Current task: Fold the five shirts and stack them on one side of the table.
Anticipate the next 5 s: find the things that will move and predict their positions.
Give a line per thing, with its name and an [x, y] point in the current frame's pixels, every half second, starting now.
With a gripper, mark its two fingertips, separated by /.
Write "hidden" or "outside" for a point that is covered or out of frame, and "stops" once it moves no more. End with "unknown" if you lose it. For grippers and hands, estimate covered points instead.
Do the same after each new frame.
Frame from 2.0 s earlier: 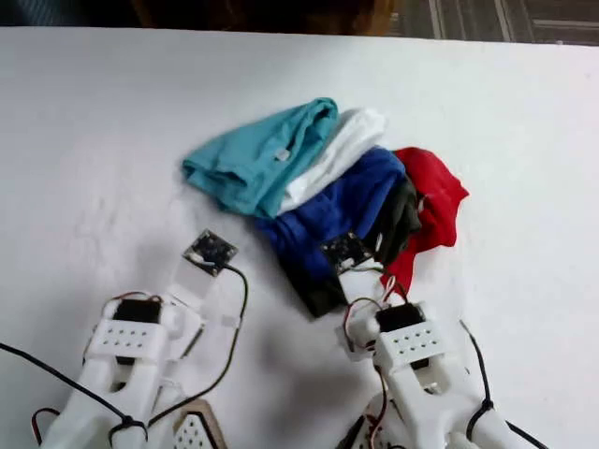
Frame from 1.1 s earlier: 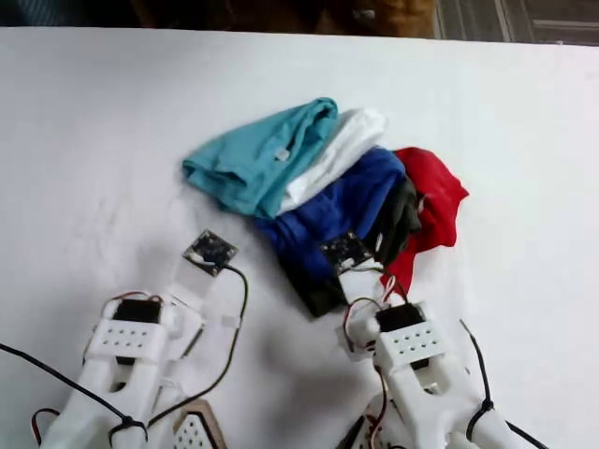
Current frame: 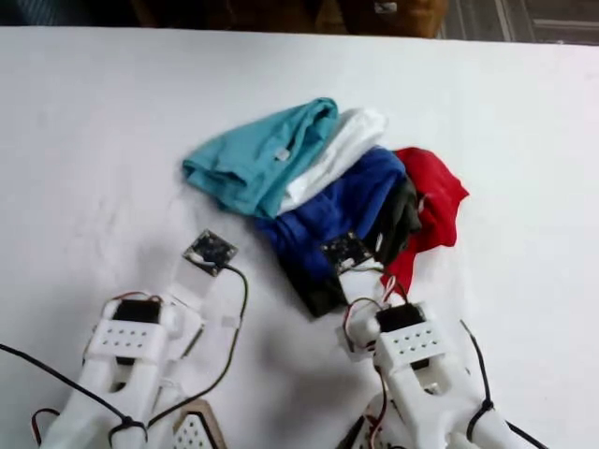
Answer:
teal shirt: [263, 157] [263, 157] [263, 157] [263, 157] [263, 157] [263, 157] [263, 157] [263, 157] [268, 164] [228, 157] [94, 170]
left gripper: [182, 343]/[176, 339] [182, 343]/[176, 339] [182, 343]/[176, 339] [182, 343]/[176, 339] [179, 337]/[173, 333] [166, 307]/[160, 303] [196, 248]/[166, 229] [251, 203]/[202, 171] [276, 214]/[227, 179] [216, 186]/[196, 172] outside
right gripper: [367, 348]/[373, 345] [367, 348]/[373, 345] [367, 348]/[373, 345] [424, 305]/[432, 304] [474, 295]/[481, 296] [493, 292]/[501, 292] [521, 282]/[529, 282] [535, 272]/[544, 273] [515, 256]/[524, 256] [497, 256]/[507, 255] [475, 249]/[484, 248]

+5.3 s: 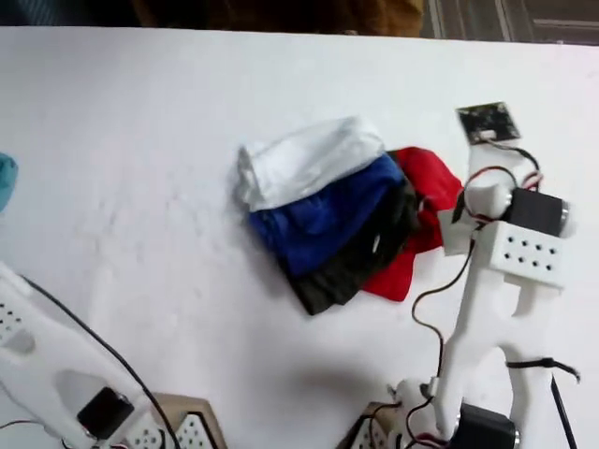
teal shirt: [2, 181] [8, 198] [13, 215] [17, 224] [17, 224] [17, 224] hidden hidden hidden hidden hidden
white shirt: [311, 163] [311, 163] [311, 163] [312, 159] [248, 132] [119, 118] [42, 162] [14, 193] [17, 216] [21, 234] [21, 234]
blue shirt: [323, 208] [323, 208] [323, 208] [323, 204] [271, 183] [166, 172] [93, 206] [65, 221] stops
dark olive shirt: [340, 229] [340, 229] [340, 229] [340, 229] [340, 229] [340, 229] [340, 229] [340, 229] [340, 229] [338, 227] [297, 202]
left gripper: outside outside outside [302, 200]/[272, 176] [228, 172]/[218, 165] [134, 143]/[123, 139] outside outside outside [302, 243]/[270, 213] [254, 206]/[244, 199]
right gripper: [461, 244]/[470, 242] [471, 252]/[480, 250] [481, 260]/[490, 258] [499, 271]/[508, 270] [516, 282]/[525, 281] [506, 280]/[516, 279] [488, 277]/[497, 275] [489, 282]/[498, 279] [504, 292]/[513, 290] [516, 300]/[525, 298] [516, 300]/[525, 298]

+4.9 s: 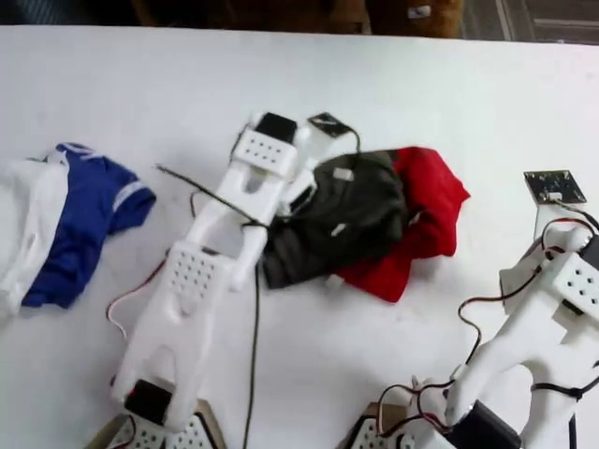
dark olive shirt: [330, 218] [163, 137] hidden hidden [5, 223] [8, 221] stops
red shirt: [389, 220] [389, 220] [389, 220] [389, 220] [389, 220] [389, 220] [389, 220] [389, 220] [389, 220] [379, 223] [368, 245]
left gripper: [284, 222]/[273, 213] [138, 145]/[126, 140] outside outside [156, 192]/[89, 181] [180, 234]/[115, 212] [189, 274]/[129, 245] [150, 268]/[101, 251] [148, 275]/[103, 258] [152, 292]/[107, 271] [152, 292]/[107, 271]
right gripper: [516, 300]/[525, 298] [516, 300]/[525, 298] [516, 300]/[525, 298] [490, 297]/[501, 294] [463, 293]/[477, 289] [442, 262]/[470, 250] [431, 228]/[467, 210] [431, 217]/[454, 204] [439, 210]/[449, 207] [438, 203]/[447, 204] [423, 242]/[432, 240]

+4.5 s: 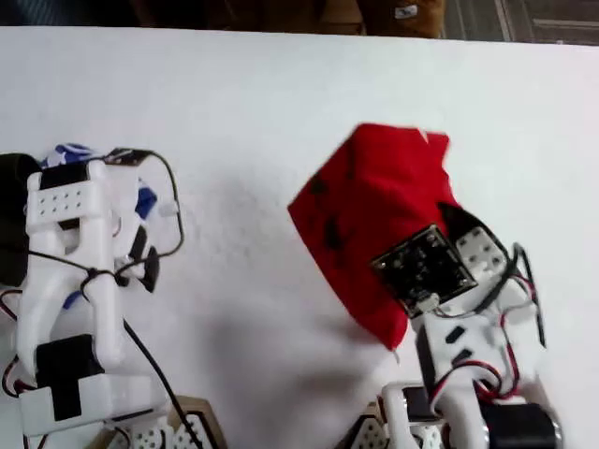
red shirt: [379, 223] [368, 245] [356, 267] [347, 278] [337, 272] [332, 273] [331, 273] [335, 270] [333, 270] [299, 245] [255, 238]
left gripper: [152, 292]/[107, 271] [152, 292]/[107, 271] [152, 292]/[107, 271] [152, 292]/[107, 271] [152, 293]/[108, 273] [193, 295]/[153, 271] [242, 283]/[206, 257] [283, 232]/[250, 208] [304, 234]/[283, 217] [251, 187]/[241, 180] [206, 184]/[190, 173]
right gripper: [438, 203]/[447, 204] [423, 242]/[432, 240] [409, 280]/[417, 277] [397, 299]/[405, 294] [373, 290]/[381, 285] [367, 288]/[375, 282] [380, 284]/[391, 277] [434, 283]/[455, 269] [446, 295]/[469, 279] [446, 295]/[469, 279] [439, 293]/[463, 277]

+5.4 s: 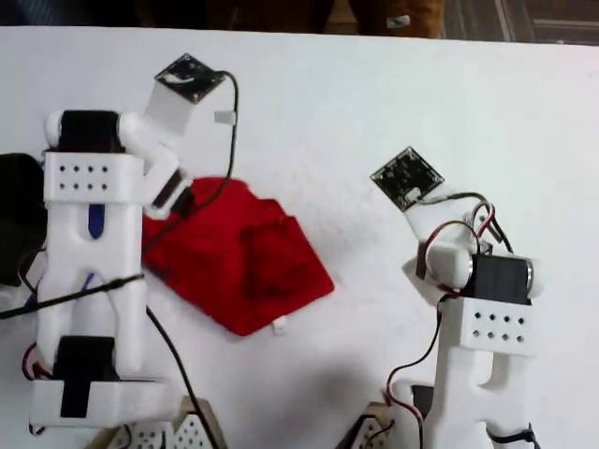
red shirt: [223, 251] [223, 249] [223, 249] [223, 249] [223, 252] [223, 252] [223, 247] [211, 245] [203, 254] stops
left gripper: [185, 217]/[161, 198] [235, 181]/[191, 159] [256, 199]/[225, 180] [240, 188]/[229, 180] [236, 209]/[209, 192] [222, 208]/[194, 191] [203, 184]/[191, 176] [119, 236]/[109, 232] [93, 285]/[82, 282] [95, 299]/[85, 296] [95, 299]/[85, 296]
right gripper: [431, 292]/[455, 275] [431, 292]/[455, 275] [431, 292]/[455, 275] [429, 291]/[454, 274] [427, 291]/[451, 274] [424, 291]/[449, 274] [422, 292]/[447, 273] [373, 293]/[399, 263] [323, 285]/[350, 246] [304, 280]/[328, 241] [299, 276]/[322, 238]

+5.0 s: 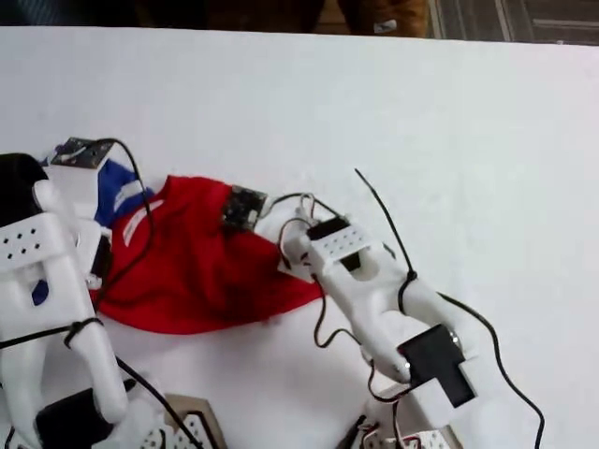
red shirt: [203, 257] [203, 257] [204, 263] [204, 263] [204, 263] [209, 255] [225, 279] [257, 282] [261, 283] stops
left gripper: [95, 299]/[85, 296] [95, 299]/[85, 296] [103, 311]/[93, 307] [103, 311]/[93, 307] [103, 311]/[93, 307] [92, 285]/[80, 282] [114, 253]/[73, 250] [177, 233]/[133, 220] [246, 215]/[212, 196] [248, 224]/[219, 208] [241, 206]/[228, 198]
right gripper: [299, 276]/[322, 238] [358, 247]/[389, 215] [304, 289]/[314, 245] [281, 293]/[287, 248] [276, 271]/[279, 258] [309, 251]/[311, 241] [359, 283]/[361, 274] [410, 291]/[413, 282] [413, 302]/[416, 293] stops

